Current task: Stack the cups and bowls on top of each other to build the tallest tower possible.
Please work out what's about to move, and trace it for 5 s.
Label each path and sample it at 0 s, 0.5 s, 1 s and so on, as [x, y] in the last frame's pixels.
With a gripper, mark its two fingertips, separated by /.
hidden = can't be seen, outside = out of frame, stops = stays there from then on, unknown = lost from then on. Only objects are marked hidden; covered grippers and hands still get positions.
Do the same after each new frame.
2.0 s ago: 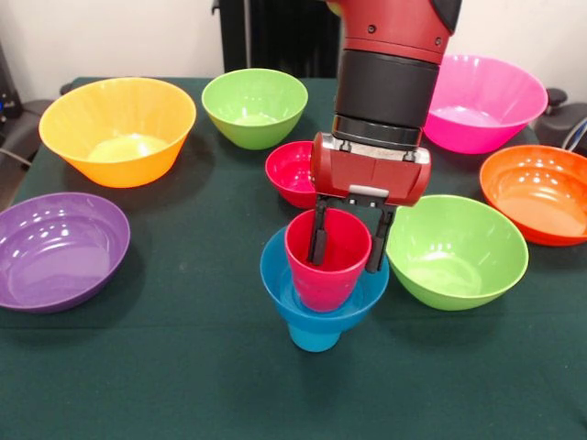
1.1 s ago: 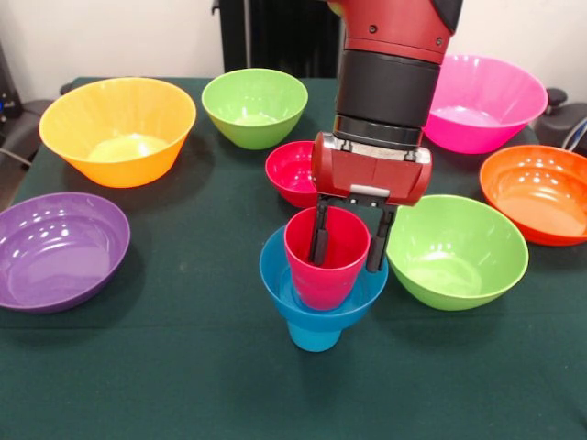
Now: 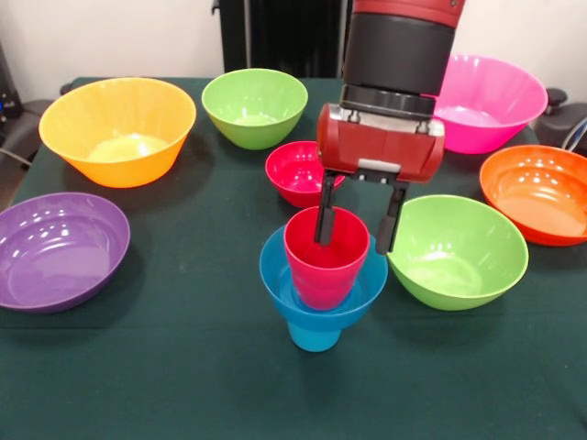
robot gripper: [322, 243]/[383, 252] [330, 224]/[395, 233] [340, 185]/[408, 194] [361, 131]/[428, 140] [364, 121]/[422, 127] [345, 111]/[394, 116] [296, 108]/[339, 116] [288, 139]/[327, 148] [293, 142]/[330, 149] [296, 141]/[335, 148] [301, 138]/[340, 145]

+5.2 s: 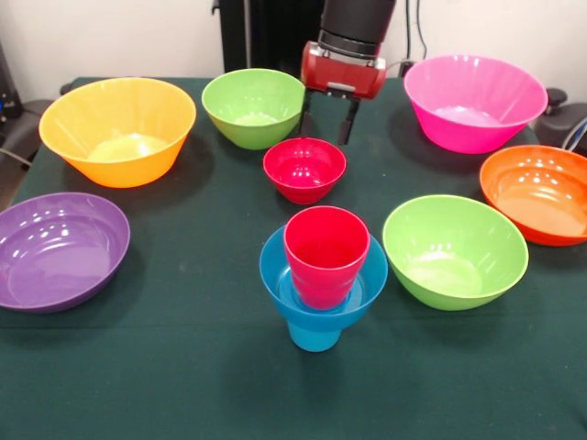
small red bowl: [305, 170] [305, 170] [305, 170] [305, 170] [305, 170] [305, 170] [318, 162] [354, 131] [387, 100] [402, 80] [346, 72]
robot gripper: [303, 137]/[343, 144] [312, 151]/[352, 158] [314, 176]/[354, 183] [314, 182]/[353, 189] [317, 182]/[349, 189] [326, 181]/[343, 187] [342, 173]/[357, 179] [377, 146]/[393, 152] [411, 118]/[429, 126] [428, 102]/[448, 115] [380, 98]/[402, 117]

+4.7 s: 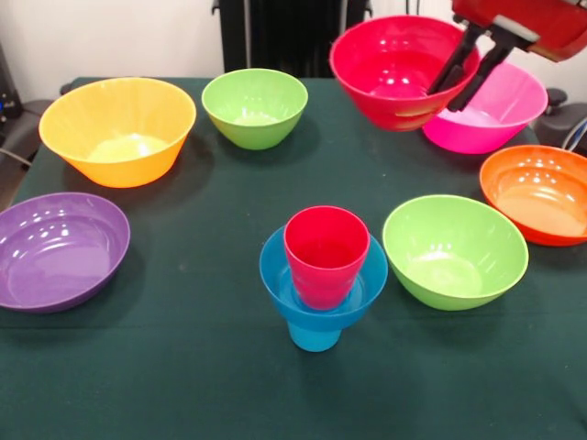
small red bowl: [405, 71] [307, 73] [297, 115] [392, 148] [451, 169] [451, 173] [445, 175] [428, 173] [390, 161] [339, 157] [294, 171]
robot gripper: [432, 94]/[454, 109] [346, 101]/[368, 122] [338, 146]/[365, 167] [432, 181]/[461, 197] [490, 204]/[520, 218] [488, 209]/[519, 224] [481, 212]/[511, 227] [464, 212]/[492, 226] [424, 201]/[450, 216] [374, 197]/[399, 215] [331, 209]/[357, 229]

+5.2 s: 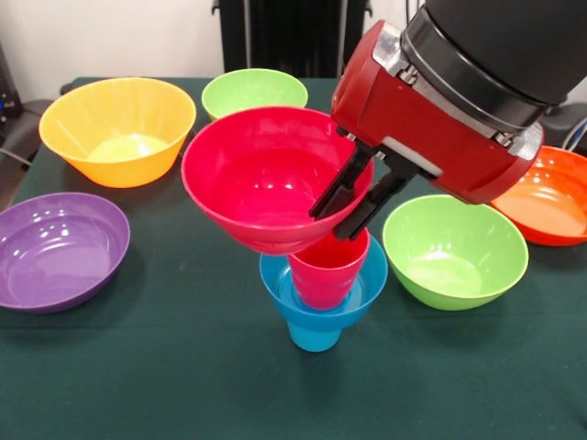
small red bowl: [278, 178] [277, 181] [288, 183] [355, 192] [371, 194] [342, 187] [318, 181] [315, 191] [314, 200] stops
robot gripper: [316, 215]/[343, 236] [316, 218]/[343, 237] [327, 221]/[354, 239] [392, 229]/[419, 246] [406, 229]/[433, 247] [377, 221]/[404, 239] [353, 214]/[380, 234] [350, 224]/[378, 243] [351, 232]/[377, 251] stops

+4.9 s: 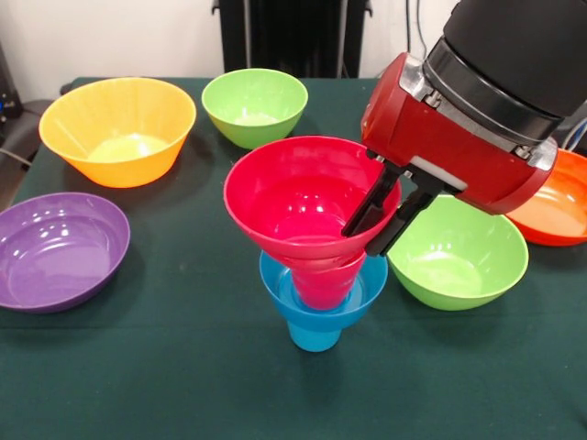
small red bowl: [313, 202] [330, 198] [335, 198] [338, 196] [334, 194] [327, 192] [327, 194] [322, 193] [326, 192] [348, 191] [334, 199]
robot gripper: [348, 234]/[373, 253] [365, 229]/[391, 248] [369, 229]/[393, 247] [371, 228]/[396, 245] [366, 226]/[391, 243] [359, 223]/[382, 240] [358, 226]/[382, 242] [353, 226]/[376, 242] [357, 225]/[380, 241] [377, 225]/[400, 240] [364, 234]/[386, 249]

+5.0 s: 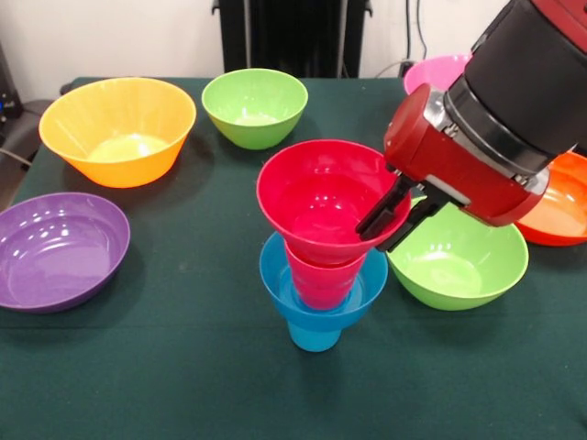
small red bowl: [333, 200] [333, 210] [331, 209] [331, 212] [328, 213] [318, 212] [313, 212] [314, 210] [317, 203] [322, 197] [327, 199]
robot gripper: [362, 235]/[384, 249] [360, 245]/[380, 257] [359, 244]/[378, 256] [359, 247]/[378, 260] [355, 248]/[374, 262] [344, 246]/[363, 260] [340, 245]/[358, 259] [340, 244]/[358, 257] [342, 235]/[360, 247] [346, 228]/[365, 242] [352, 229]/[370, 244]

